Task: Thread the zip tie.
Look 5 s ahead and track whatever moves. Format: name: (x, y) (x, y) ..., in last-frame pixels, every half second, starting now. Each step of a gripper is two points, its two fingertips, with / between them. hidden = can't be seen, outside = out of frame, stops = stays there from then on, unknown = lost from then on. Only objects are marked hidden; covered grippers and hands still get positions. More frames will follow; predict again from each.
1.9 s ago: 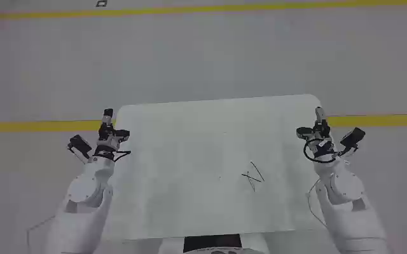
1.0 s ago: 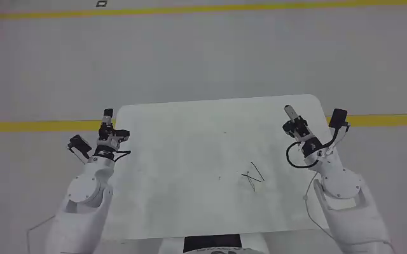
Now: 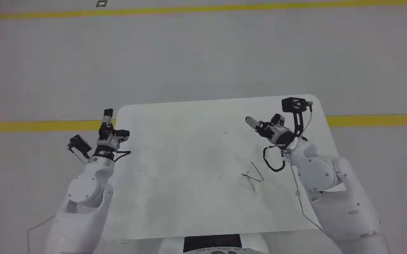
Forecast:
robot's right gripper: (244, 120)/(273, 120) (240, 140)/(272, 126) (238, 166)/(266, 142) (233, 186)/(256, 155) (234, 192)/(255, 159) (237, 199)/(255, 167) (237, 199)/(255, 167) (233, 200)/(256, 172) (232, 201)/(254, 173) (231, 196)/(255, 170) (238, 190)/(250, 176)

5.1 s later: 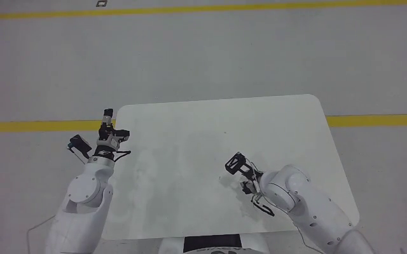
black zip tie: (251, 178) (251, 178) (251, 178) (251, 178) (251, 178) (251, 178) (249, 178) (246, 177) (244, 174) (237, 162) (228, 147)
robot's right gripper: (240, 187)/(248, 179) (242, 185)/(249, 178) (244, 182)/(250, 176) (245, 181)/(252, 175) (246, 180)/(253, 174) (247, 179)/(252, 175) (247, 176)/(247, 176) (244, 174)/(244, 174) (241, 172)/(242, 172) (234, 159)/(235, 159) (224, 142)/(224, 142)

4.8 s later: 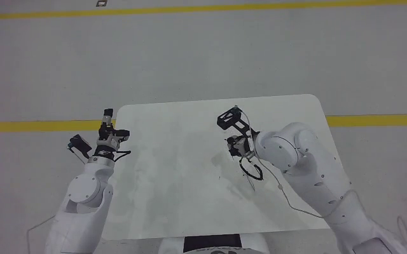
black zip tie: (230, 149) (226, 145) (219, 139) (216, 136) (214, 127) (213, 121) (213, 121) (213, 121) (213, 121) (210, 118) (207, 114)
robot's left gripper: (123, 133)/(108, 111) (123, 133)/(108, 111) (123, 133)/(108, 111) (123, 133)/(108, 111) (123, 133)/(108, 111) (123, 133)/(108, 111) (114, 126)/(111, 109) (109, 120)/(134, 122) (121, 118)/(163, 135) (131, 121)/(172, 141) (139, 117)/(174, 138)
robot's right gripper: (228, 148)/(228, 148) (224, 143)/(224, 142) (219, 139)/(219, 139) (214, 134)/(215, 134) (212, 126)/(213, 126) (212, 119)/(212, 119) (212, 119)/(212, 119) (212, 119)/(212, 119) (212, 119)/(212, 119) (212, 119)/(212, 119) (207, 114)/(207, 114)

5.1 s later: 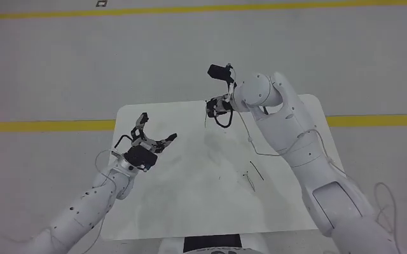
black zip tie: (206, 114) (201, 109) (195, 105) (189, 105) (189, 104) (188, 102) (188, 99) (187, 98) (185, 99) (184, 101) (182, 103)
robot's left gripper: (142, 113)/(175, 137) (149, 111)/(179, 137) (155, 102)/(179, 130) (164, 100)/(184, 129) (165, 94)/(182, 124) (166, 92)/(181, 121) (165, 91)/(181, 121) (167, 89)/(181, 118) (176, 98)/(181, 110) (177, 100)/(180, 107) (177, 100)/(180, 106)
robot's right gripper: (205, 112)/(205, 112) (200, 108)/(200, 108) (196, 103)/(196, 103) (187, 103)/(188, 103) (190, 102)/(190, 102) (189, 100)/(189, 100) (189, 97)/(190, 97) (188, 97)/(188, 97) (187, 97)/(187, 97) (184, 100)/(184, 100) (182, 102)/(183, 102)

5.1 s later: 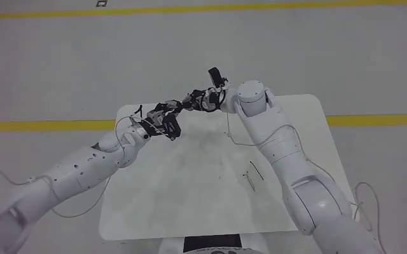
black zip tie: (182, 104) (181, 105) (181, 106) (179, 106) (176, 106) (172, 106) (165, 105) (167, 112) stops
robot's left gripper: (177, 100)/(180, 106) (179, 103)/(179, 103) (179, 104)/(179, 104) (180, 105)/(180, 105) (177, 106)/(177, 106) (173, 106)/(173, 106) (162, 104)/(162, 105) (168, 113)/(168, 113) stops
robot's right gripper: (182, 102)/(182, 102) (181, 103)/(181, 104) (180, 101)/(183, 106) (180, 98)/(186, 107) (186, 86)/(202, 112) (191, 86)/(206, 112) stops

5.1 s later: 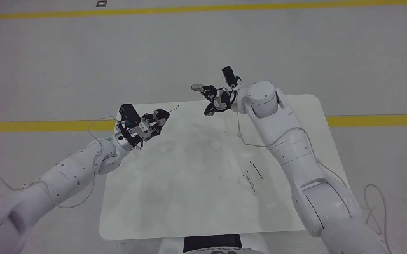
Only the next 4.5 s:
black zip tie: (168, 113) (169, 114) (170, 115) (170, 114) (171, 116) (175, 119) (178, 122) (177, 129) (172, 138) (175, 132)
robot's left gripper: (167, 113)/(168, 113) (167, 113)/(168, 113) (170, 115)/(170, 115) (169, 114)/(170, 115) (171, 116)/(171, 117) (173, 117)/(174, 117) (176, 121)/(176, 121) (176, 133)/(176, 133) (171, 140)/(171, 140) (174, 133)/(174, 133)
robot's right gripper: (191, 86)/(206, 112) (199, 98)/(212, 117) (203, 101)/(215, 118) (215, 105)/(226, 118) (215, 107)/(226, 120) (215, 108)/(225, 121) (215, 108)/(225, 121) (215, 108)/(225, 121) (215, 108)/(225, 121) (203, 114)/(209, 126)

